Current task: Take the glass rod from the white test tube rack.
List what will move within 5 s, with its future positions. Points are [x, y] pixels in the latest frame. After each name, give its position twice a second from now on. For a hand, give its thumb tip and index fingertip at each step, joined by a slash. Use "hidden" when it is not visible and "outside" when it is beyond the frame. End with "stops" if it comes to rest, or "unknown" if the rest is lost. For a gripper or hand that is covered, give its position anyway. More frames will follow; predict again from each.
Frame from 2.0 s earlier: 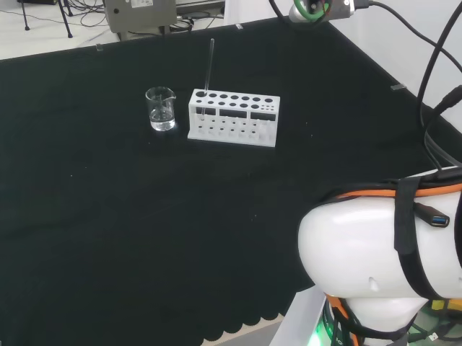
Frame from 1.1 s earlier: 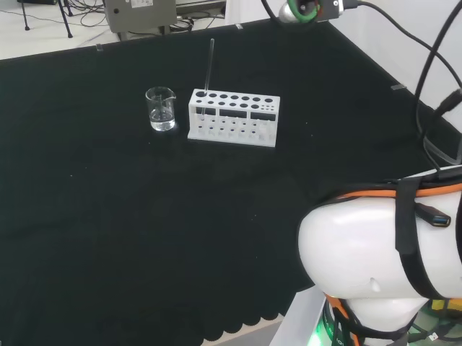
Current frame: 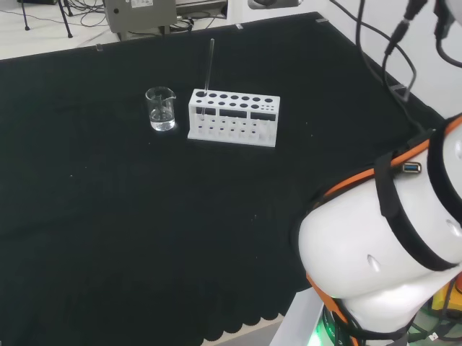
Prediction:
white and black robot hand: outside outside outside outside [204, 4]/[196, 5] [209, 11]/[200, 13] [209, 17]/[200, 20] [210, 30]/[201, 35] [212, 38]/[204, 43] [212, 46]/[204, 51] [210, 50]/[203, 55]

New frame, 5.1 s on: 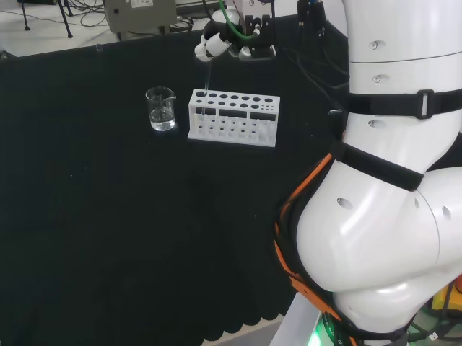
clear glass rod: [207, 79] [207, 79] [207, 79] [207, 79] [207, 79] [207, 79] [207, 79] [205, 76] [200, 68] [194, 50] [192, 42]
white and black robot hand: [210, 51]/[203, 56] [212, 53]/[206, 58] [219, 55]/[214, 58] [220, 51]/[215, 55] [218, 53]/[213, 56] [214, 52]/[209, 56] [213, 51]/[209, 55] [212, 48]/[208, 52] [207, 40]/[202, 45] [200, 14]/[194, 18] [197, 5]/[191, 7]

